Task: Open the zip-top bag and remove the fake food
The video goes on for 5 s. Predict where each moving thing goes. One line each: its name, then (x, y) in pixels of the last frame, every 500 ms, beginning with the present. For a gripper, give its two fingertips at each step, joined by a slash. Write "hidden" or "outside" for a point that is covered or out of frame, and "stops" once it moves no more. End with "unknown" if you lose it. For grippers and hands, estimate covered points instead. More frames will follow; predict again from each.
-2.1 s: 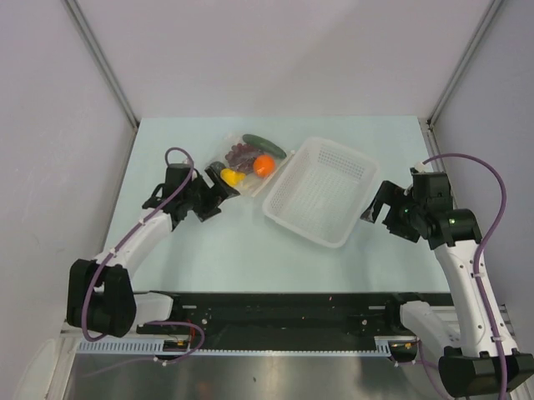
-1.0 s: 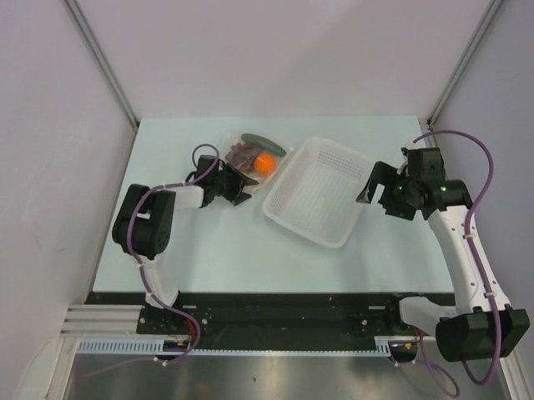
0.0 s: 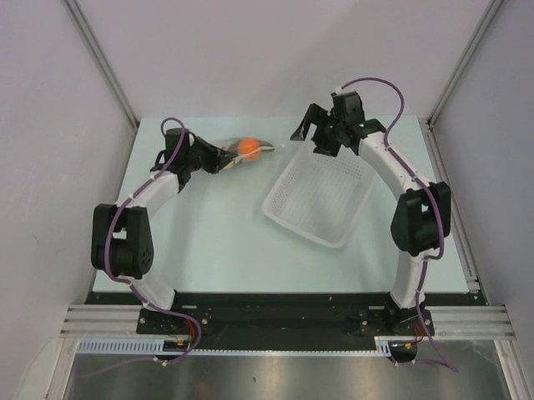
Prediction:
clear zip-top bag: (241, 153) (233, 159) (228, 166) (225, 172) (229, 171) (229, 174) (230, 175) (235, 170) stops
fake orange: (249, 149) (247, 153) (244, 157) (238, 158) (231, 159) (231, 171) (231, 180) (240, 179) (246, 176) stops
green cucumber: (253, 146) (251, 150) (248, 153) (242, 152) (234, 144) (225, 150) (222, 152) (220, 150) (220, 152) (221, 154) (222, 157)
yellow fake fruit: (225, 162) (220, 169) (216, 176) (214, 184) (222, 191) (225, 198) (227, 203) (238, 200) (244, 198) stops
purple grapes: (233, 151) (230, 157) (228, 164) (227, 169) (225, 171) (221, 173) (222, 172) (224, 169) (225, 171) (226, 173) (227, 175)
dark round fruit: hidden (203, 173) (201, 181) (204, 193) (216, 199) (217, 203) (219, 204) (233, 198) stops
robot's left gripper: (237, 155)/(237, 155) (234, 153)/(234, 153) (233, 152)/(233, 152) (231, 160)/(231, 160) (219, 170)/(232, 160) (219, 139)/(231, 138) (220, 128)/(228, 130) (227, 126)/(228, 127) (228, 128)/(228, 128) (229, 134)/(229, 134) (231, 134)/(231, 134)
robot's right gripper: (292, 139)/(313, 150) (266, 127)/(284, 144) (254, 140)/(269, 154) (255, 145)/(256, 146) (243, 134)/(243, 134) (239, 145)/(239, 145) (234, 143)/(234, 143) (230, 135)/(230, 135) (234, 138)/(241, 142) (230, 128)/(236, 129) (228, 127)/(232, 128)

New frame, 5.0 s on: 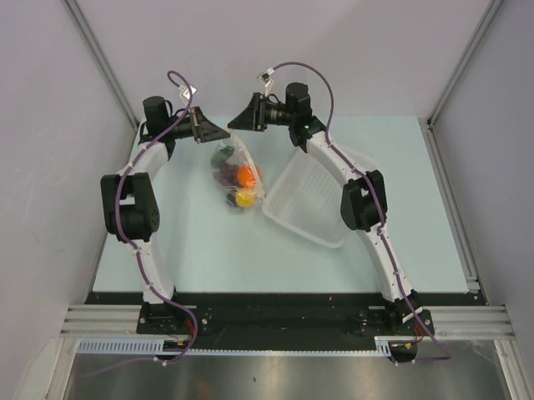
clear zip-top bag: (238, 173) (238, 173) (238, 173) (239, 173) (239, 173) (239, 173) (239, 173) (239, 178) (239, 183) (236, 180) (234, 174)
fake orange: (248, 176) (247, 176) (247, 177) (250, 175) (249, 177) (249, 176) (249, 175) (251, 181) (249, 188) (246, 184) (239, 179)
green cucumber: (222, 157) (223, 157) (223, 157) (224, 156) (226, 156) (227, 155) (225, 156) (224, 163) (222, 170) (221, 166) (218, 161)
yellow fake fruit: (245, 198) (245, 198) (244, 198) (245, 196) (245, 198) (245, 198) (244, 197) (246, 202) (248, 210) (247, 207) (243, 201)
purple grapes: (227, 175) (227, 175) (228, 175) (229, 174) (229, 174) (229, 173) (229, 174) (229, 180) (228, 187) (226, 184) (222, 180)
dark round fruit: (233, 198) (233, 198) (233, 198) (233, 198) (233, 199) (233, 198) (233, 198) (233, 204) (234, 210) (233, 208) (231, 205)
robot's left gripper: (231, 134)/(231, 134) (232, 134)/(232, 134) (233, 134)/(233, 134) (232, 132)/(232, 132) (234, 131)/(234, 131) (235, 129)/(235, 129) (230, 125)/(230, 125) (218, 113)/(218, 113) (226, 136)/(231, 133) (235, 140)/(235, 140) (224, 129)/(224, 129)
robot's right gripper: (228, 127)/(232, 128) (228, 131)/(231, 132) (230, 127)/(230, 127) (234, 129)/(234, 129) (235, 128)/(235, 128) (234, 127)/(234, 127) (237, 135)/(237, 135) (243, 164)/(243, 165) (241, 154)/(241, 154) (241, 147)/(241, 147) (250, 172)/(251, 172)

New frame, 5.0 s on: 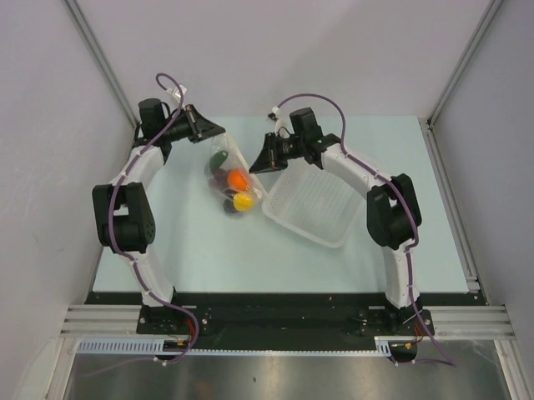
clear zip-top bag: (234, 174) (225, 167) (230, 169) (230, 170) (232, 167) stops
fake orange: (239, 179) (235, 171) (236, 173) (236, 173) (238, 171) (238, 172) (241, 171) stops
green cucumber: (218, 162) (214, 154) (214, 155) (214, 156) (219, 152) hidden hidden (219, 149) stops
yellow fake fruit: (243, 202) (238, 193) stops
dark round fruit: (231, 205) (225, 196) stops
robot's left gripper: (224, 129)/(224, 129) (221, 123)/(221, 123) (224, 128)/(224, 128) (223, 131)/(224, 130) (217, 135)/(233, 131) (222, 162)/(240, 159) (227, 158)/(227, 158) (222, 155)/(222, 155) (229, 156)/(229, 156) stops
robot's right gripper: (250, 172)/(251, 172) (249, 189)/(256, 190) (245, 151)/(255, 153) (239, 164)/(239, 164) (242, 159)/(242, 159) (244, 161)/(244, 161) (256, 160)/(258, 161) (267, 153)/(270, 153) (251, 154)/(259, 153) (253, 156)/(267, 155) (239, 154)/(244, 154)

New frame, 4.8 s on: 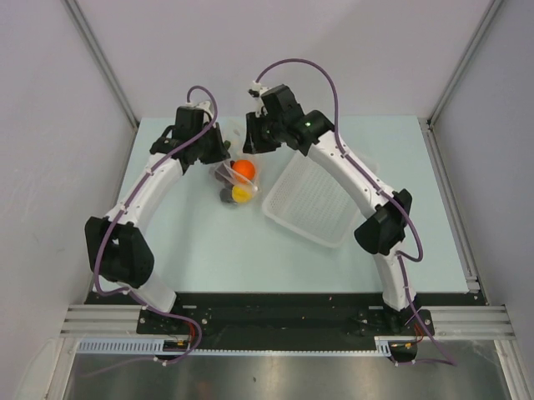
clear zip-top bag: (235, 165) (237, 167) (237, 170) (234, 176) (234, 174) stops
fake orange: (243, 171) (247, 173) (250, 174) (249, 179) (253, 176) (284, 163) (314, 174) (327, 185) (328, 188) stops
robot's right gripper: (245, 150)/(250, 149) (239, 168)/(251, 166) (236, 171)/(256, 166) (239, 184)/(259, 178) (240, 178)/(255, 174) (266, 157)/(282, 156) (320, 182)/(335, 184) (317, 178)/(340, 180) (268, 153)/(284, 154) (237, 151)/(245, 154) (230, 150)/(240, 155)

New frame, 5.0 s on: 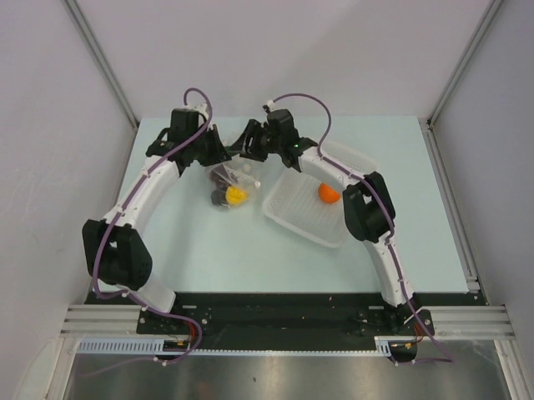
green cucumber: (222, 155) (217, 157) (214, 159) (215, 159) (242, 134) (291, 156) (303, 187) (296, 197) (301, 196) (305, 202) (304, 202)
dark round fruit: (219, 197) (228, 200) stops
robot's left gripper: (231, 158)/(231, 158) (235, 159)/(235, 159) (234, 158)/(234, 158) (222, 155)/(222, 155) (219, 160)/(219, 160) (219, 160)/(219, 160) (219, 160)/(219, 160) (219, 160)/(219, 160) (219, 162)/(219, 162) (221, 162)/(221, 162) (224, 163)/(224, 163)
robot's right gripper: (231, 150)/(241, 155) (224, 150)/(236, 157) (222, 146)/(224, 148) (225, 144)/(229, 146) (248, 114)/(253, 116) (312, 131)/(316, 134) (308, 173)/(311, 176) (299, 179)/(314, 189) (281, 162)/(298, 164) (234, 146)/(241, 145) (232, 169)/(240, 168)

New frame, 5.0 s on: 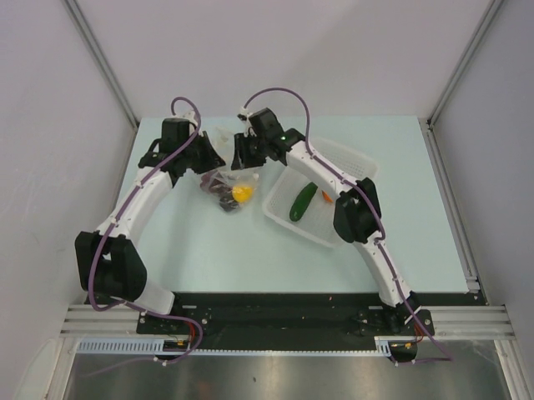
clear zip-top bag: (229, 170) (228, 179) (228, 180) (227, 182) (226, 182) (226, 182) (226, 182) (227, 182) stops
yellow fake fruit: (242, 193) (238, 197) (233, 200) (228, 202) (225, 203) (225, 202) (225, 202) (225, 204) (227, 202) (234, 194) (251, 174)
dark round fruit: (228, 202) (221, 204) (215, 203) (211, 200) (209, 197) (209, 197) (209, 197) (209, 198) (209, 198) (212, 199) (215, 199)
robot's left gripper: (224, 163)/(224, 163) (227, 164)/(227, 164) (231, 155)/(231, 155) (236, 158)/(236, 158) (237, 160)/(237, 160) (235, 162)/(235, 162) (233, 162)/(233, 162) (237, 164)/(237, 164) (238, 166)/(238, 166) (232, 168)/(232, 168) (229, 168)/(229, 168)
robot's right gripper: (232, 169)/(240, 168) (234, 188)/(248, 185) (230, 194)/(246, 190) (228, 198)/(241, 195) (225, 201)/(236, 200) (232, 193)/(233, 193) (228, 186)/(235, 187) (221, 199)/(236, 199) (223, 199)/(231, 200) (233, 188)/(241, 189) (239, 169)/(247, 170)

